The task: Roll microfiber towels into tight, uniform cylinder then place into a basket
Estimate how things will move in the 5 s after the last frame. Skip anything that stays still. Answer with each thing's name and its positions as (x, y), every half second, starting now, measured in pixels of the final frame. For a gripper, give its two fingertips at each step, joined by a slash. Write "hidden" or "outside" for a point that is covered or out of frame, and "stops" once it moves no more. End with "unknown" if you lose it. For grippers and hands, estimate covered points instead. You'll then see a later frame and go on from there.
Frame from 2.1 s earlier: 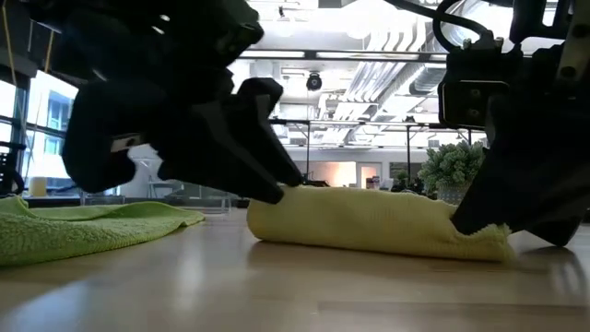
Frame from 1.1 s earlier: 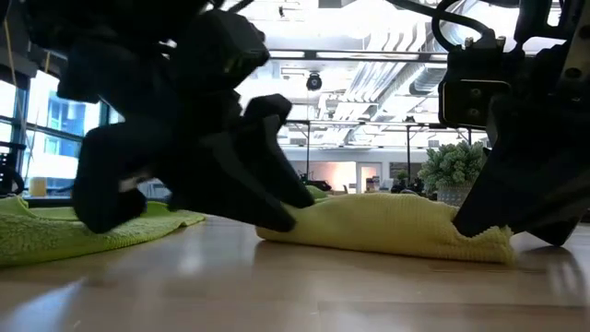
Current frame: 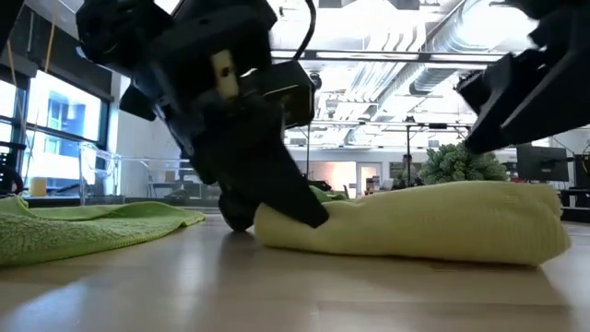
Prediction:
left gripper: (323, 221)/(301, 224) (340, 228)/(309, 228) (340, 229)/(309, 228) (343, 229)/(311, 228) (337, 201)/(312, 202) (309, 177)/(316, 172) (302, 187)/(316, 179) (319, 210)/(313, 206) (327, 225)/(308, 223) (322, 229)/(301, 225) (320, 227)/(299, 223)
right gripper: (507, 136)/(471, 148) (512, 184)/(473, 175) (537, 160)/(499, 155) (526, 237)/(499, 213) (508, 254)/(492, 221) (498, 249)/(493, 220) (499, 228)/(495, 207) (510, 200)/(499, 188) (518, 186)/(497, 175) (520, 194)/(488, 171) (501, 243)/(471, 203)

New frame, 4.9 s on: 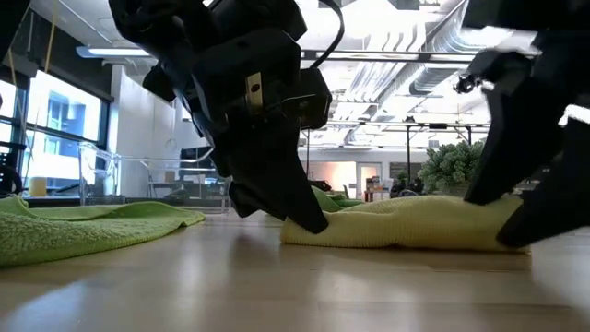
yellow microfiber towel: (411, 224) (397, 228) (392, 220) (389, 210) (378, 214) (371, 224) (370, 223) (370, 223) (364, 223) (359, 221) (354, 217)
left gripper: (323, 229)/(301, 225) (308, 218)/(291, 217) (291, 187)/(288, 185) (304, 171)/(310, 165) (320, 178)/(330, 166) (316, 223)/(310, 215) (316, 226)/(295, 221) (317, 226)/(293, 221) (304, 219)/(287, 213) (277, 196)/(275, 188) (267, 154)/(273, 148)
right gripper: (503, 242)/(471, 200) (493, 249)/(471, 214) (486, 248)/(469, 216) (478, 243)/(467, 217) (462, 232)/(453, 212) (454, 230)/(444, 211) (469, 187)/(445, 177) (481, 174)/(444, 163) (454, 247)/(436, 218) (434, 242)/(433, 217) (429, 237)/(430, 216)

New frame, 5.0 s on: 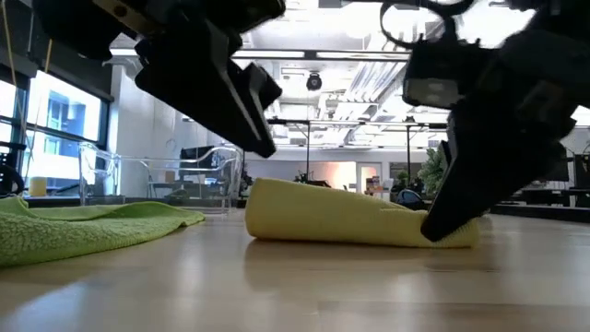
yellow microfiber towel: (354, 217) (341, 218) (349, 221) (360, 217) (356, 217) (355, 217) (354, 217) stops
left gripper: (267, 154)/(273, 148) (276, 188)/(290, 176) (283, 237)/(287, 212) (299, 228)/(297, 206) (296, 227)/(294, 206) (296, 227)/(294, 206) (294, 225)/(292, 205) (275, 204)/(278, 189) (250, 160)/(270, 155) (281, 223)/(290, 203) (295, 227)/(292, 216)
right gripper: (429, 237)/(430, 216) (413, 235)/(416, 216) (421, 224)/(422, 209) (463, 191)/(449, 185) (495, 226)/(460, 203) (476, 231)/(444, 196) (452, 246)/(438, 204) (436, 243)/(443, 207) (434, 238)/(443, 209) (420, 236)/(432, 211) (440, 191)/(435, 178)

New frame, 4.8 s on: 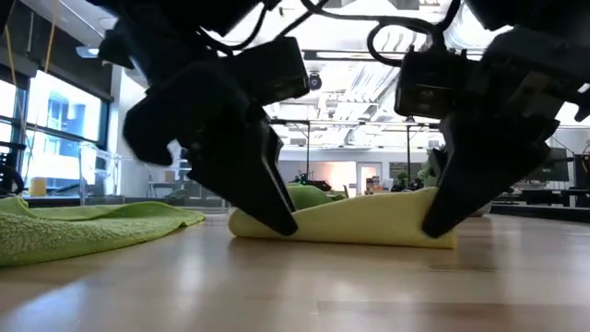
yellow microfiber towel: (349, 219) (350, 213) (349, 217) (351, 215) (352, 213) (362, 213) (372, 215) (374, 215) (377, 215) (378, 216) (379, 219)
left gripper: (292, 231)/(297, 215) (300, 221)/(285, 218) (302, 221)/(287, 218) (302, 206)/(299, 197) (301, 191)/(311, 177) (310, 207)/(319, 191) (322, 221)/(325, 207) (328, 199)/(331, 190) (334, 178)/(337, 172) (362, 191)/(366, 179) (392, 228)/(390, 208)
right gripper: (429, 232)/(433, 209) (458, 128)/(437, 132) (425, 200)/(411, 184) (430, 213)/(426, 199) (434, 226)/(441, 213) (463, 231)/(462, 223) (482, 232)/(470, 226) (463, 232)/(452, 220) (444, 232)/(434, 214) (437, 231)/(430, 214) (435, 230)/(429, 212)

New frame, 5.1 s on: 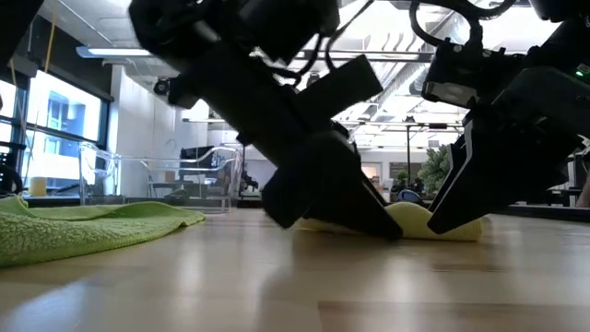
yellow microfiber towel: (380, 219) (376, 217) (364, 213) (296, 128) (215, 108) (176, 156) (168, 179) (158, 190) (148, 196) stops
left gripper: (398, 236)/(395, 215) (380, 233)/(373, 219) (367, 227)/(360, 214) (302, 134)/(297, 124) (221, 115)/(218, 108) (179, 163)/(183, 156) (172, 185)/(176, 175) (165, 181)/(169, 173) (167, 162)/(172, 156) (202, 109)/(205, 104) (224, 67)/(222, 63)
right gripper: (434, 230)/(429, 212) (456, 196)/(451, 191) (469, 126)/(465, 122) (476, 123)/(471, 118) (486, 129)/(480, 124) (491, 132)/(481, 128) (497, 126)/(477, 129) (490, 127)/(470, 130) (465, 132)/(451, 134) (395, 151)/(390, 147) (365, 180)/(360, 176)

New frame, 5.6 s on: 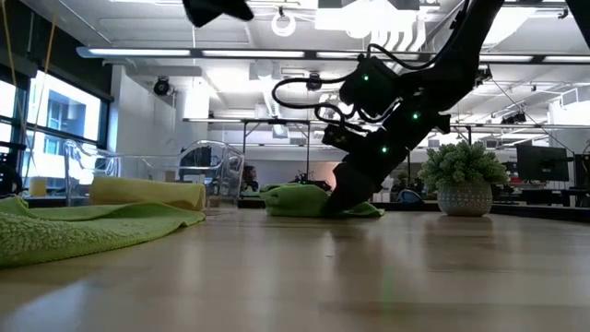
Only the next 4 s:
green microfiber towel: (317, 201) (371, 184) (425, 166) (465, 150) (449, 142) (432, 133) (396, 130) (385, 129) (377, 128)
left gripper: (249, 18)/(242, 14) (292, 19)/(285, 13) (335, 19)/(328, 12) (369, 20)/(363, 11) outside outside outside (392, 32)/(383, 18) (400, 10)/(386, 8)
right gripper: (328, 215)/(324, 210) (390, 149)/(385, 143) (451, 82)/(447, 75) (501, 30)/(496, 21) outside outside outside outside outside

